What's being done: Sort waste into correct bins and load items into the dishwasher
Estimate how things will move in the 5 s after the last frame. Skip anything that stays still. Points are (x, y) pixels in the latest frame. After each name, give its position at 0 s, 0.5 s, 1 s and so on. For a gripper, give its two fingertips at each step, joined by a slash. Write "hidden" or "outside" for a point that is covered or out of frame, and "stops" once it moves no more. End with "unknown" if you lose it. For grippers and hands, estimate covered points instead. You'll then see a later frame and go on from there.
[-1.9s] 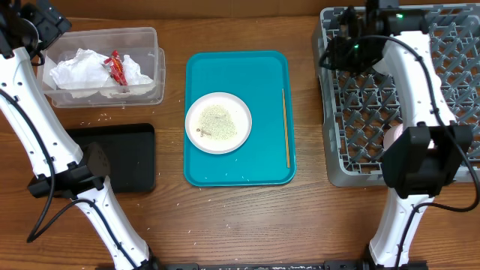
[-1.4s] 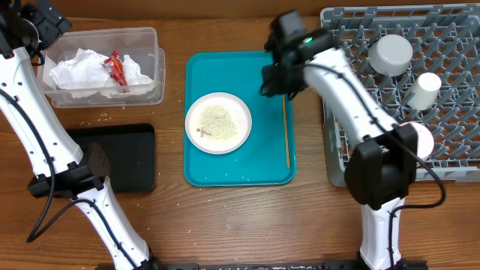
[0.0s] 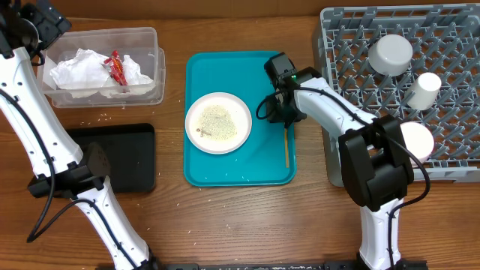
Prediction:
wooden chopstick: (286, 128) (301, 102) (317, 76) hidden hidden hidden hidden hidden hidden hidden hidden
robot's left gripper: (29, 58)/(60, 25) (29, 58)/(60, 25) (29, 58)/(60, 25) (29, 58)/(60, 25) (29, 58)/(60, 25) (29, 58)/(60, 25) (29, 58)/(60, 25) (35, 55)/(63, 21) (117, 33)/(141, 7) (227, 71)/(266, 68) (246, 111)/(272, 112)
robot's right gripper: (275, 119)/(286, 117) (282, 119)/(283, 119) (294, 77)/(294, 77) (357, 54)/(357, 54) (346, 72)/(354, 71) (330, 66)/(352, 71) (452, 48)/(478, 80) outside stops

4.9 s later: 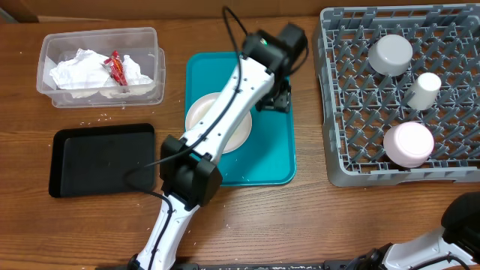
pale pink plate: (218, 123) (218, 123) (218, 123) (218, 123) (218, 123) (217, 120) (209, 115) (182, 116) (141, 118) (111, 123) (102, 126)
rice with food scraps: (217, 123) (217, 123) (217, 123) (217, 123) (217, 123) (216, 120) (208, 115) (183, 117) (142, 121) (112, 131) (105, 137)
robot's left gripper: (247, 105)/(276, 107) (238, 119)/(259, 118) (239, 123)/(255, 122) (247, 121)/(257, 121) (249, 124)/(249, 124) (246, 125)/(246, 125) (247, 116)/(247, 116) (219, 105)/(219, 105) (168, 99)/(169, 99) (124, 95)/(124, 95) (110, 98)/(110, 98)

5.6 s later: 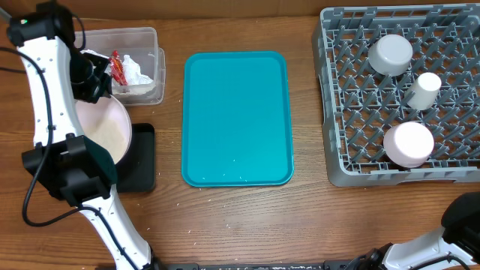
pale pink plate: (98, 129) (103, 130) (110, 127) (112, 126) (113, 124) (117, 129) (121, 128) (124, 127) (125, 133) (121, 140) (119, 137)
rice with food scraps: (102, 143) (103, 147) (107, 146) (107, 147) (108, 148) (111, 154) (111, 159) stops
robot's left gripper: (111, 97)/(111, 97) (113, 95)/(113, 95) (117, 92)/(118, 92) (116, 91)/(116, 91) (114, 87)/(114, 87) (121, 97)/(121, 97) (117, 91)/(117, 90) (116, 91)/(116, 91) (117, 100)/(117, 99) (112, 107)/(112, 107) (105, 107)/(105, 106)

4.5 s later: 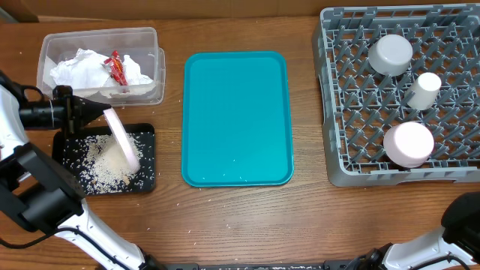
pale pink plate: (121, 140) (119, 137) (115, 131) (130, 125) (173, 118) (216, 102) (233, 95) (228, 110) (224, 115) stops
robot's left gripper: (112, 107)/(112, 107) (105, 107)/(105, 106) (96, 101)/(96, 101) (98, 100)/(98, 99) (154, 93)/(154, 93) (239, 88)/(239, 88) (264, 90)/(264, 90) (247, 99)/(261, 97) (142, 56)/(176, 35) (84, 73)/(115, 43) (85, 73)/(115, 43)
robot's right gripper: outside outside outside outside outside outside outside outside outside (369, 32)/(393, 46) (258, 77)/(277, 74)

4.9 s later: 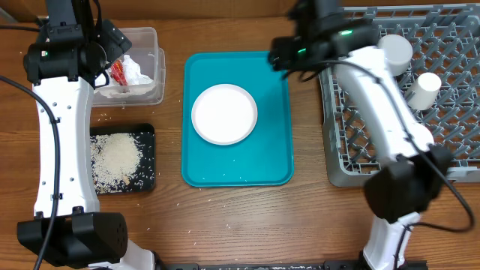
pale pink plate: (224, 115) (224, 115) (224, 115) (231, 105) (297, 62) (351, 35) (352, 33) (352, 33) (352, 33) (347, 34) (343, 36)
robot's right gripper: (267, 68)/(290, 66) (253, 101)/(266, 99) (255, 111)/(265, 109) (260, 111)/(260, 111) (337, 48)/(337, 48) (399, 38)/(400, 38) (388, 38)/(388, 38) (401, 36)/(401, 36) (392, 40)/(392, 40) (382, 38)/(382, 38) (337, 38)/(377, 44)

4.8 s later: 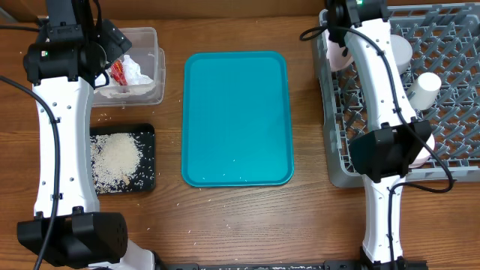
robot's right gripper: (350, 39)/(376, 42) (349, 26)/(393, 39) (345, 74)/(392, 81) (388, 154)/(442, 158) (389, 166)/(443, 170) (360, 149)/(404, 151) (342, 149)/(380, 146) (352, 151)/(393, 149) (356, 153)/(397, 153) stops

